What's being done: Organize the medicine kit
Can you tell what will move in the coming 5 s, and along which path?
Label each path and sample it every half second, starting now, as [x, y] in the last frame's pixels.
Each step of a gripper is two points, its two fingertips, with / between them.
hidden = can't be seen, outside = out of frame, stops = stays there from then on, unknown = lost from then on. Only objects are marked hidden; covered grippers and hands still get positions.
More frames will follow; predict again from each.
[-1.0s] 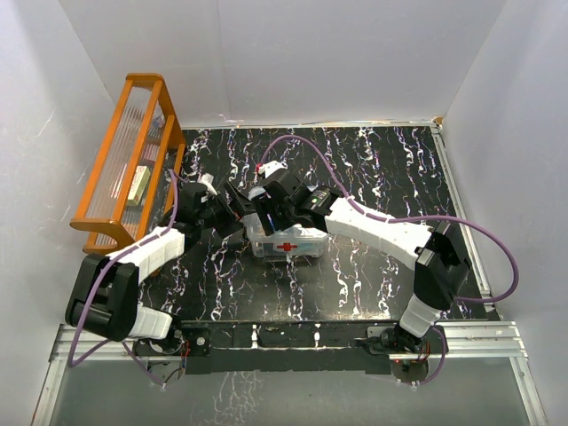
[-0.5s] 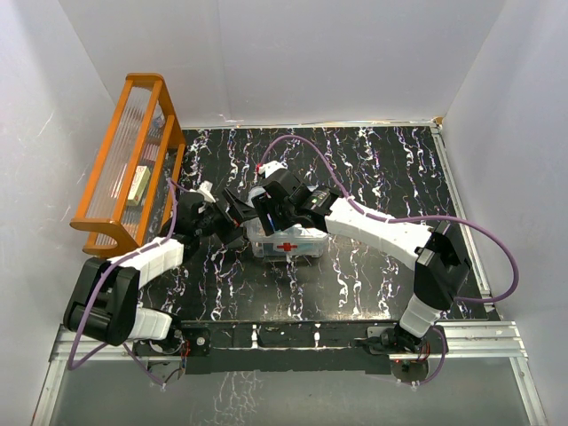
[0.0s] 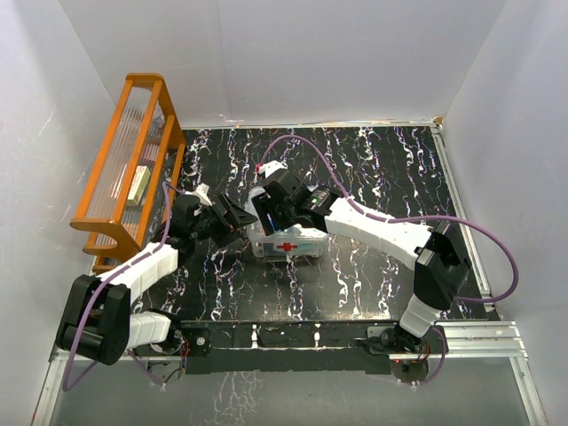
robot's left gripper: [242, 233]/[256, 218] [243, 230]/[256, 216] [246, 229]/[256, 217] [245, 228]/[254, 223] [245, 229]/[253, 226] [246, 228]/[254, 226] [238, 228]/[256, 224] [226, 220]/[252, 213] [234, 223]/[258, 215] [236, 213]/[259, 205] [194, 196]/[225, 190]
robot's right gripper: [266, 228]/[285, 219] [265, 228]/[284, 219] [265, 227]/[284, 219] [264, 227]/[283, 219] [263, 226]/[281, 218] [263, 226]/[281, 219] [262, 221]/[281, 215] [320, 196]/[344, 199] [324, 219]/[342, 222] [316, 215]/[328, 217] [357, 195]/[383, 202]

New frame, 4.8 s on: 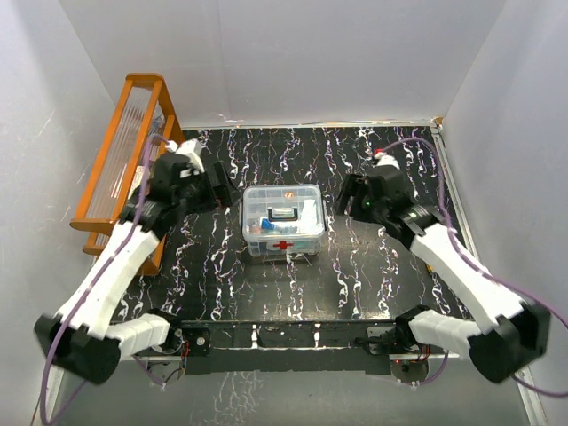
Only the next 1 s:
robot's left gripper: [211, 201]/[241, 194] [170, 203]/[203, 200] [156, 208]/[192, 205]
robot's right gripper: [334, 204]/[357, 209] [393, 200]/[426, 211] [425, 208]/[463, 222]

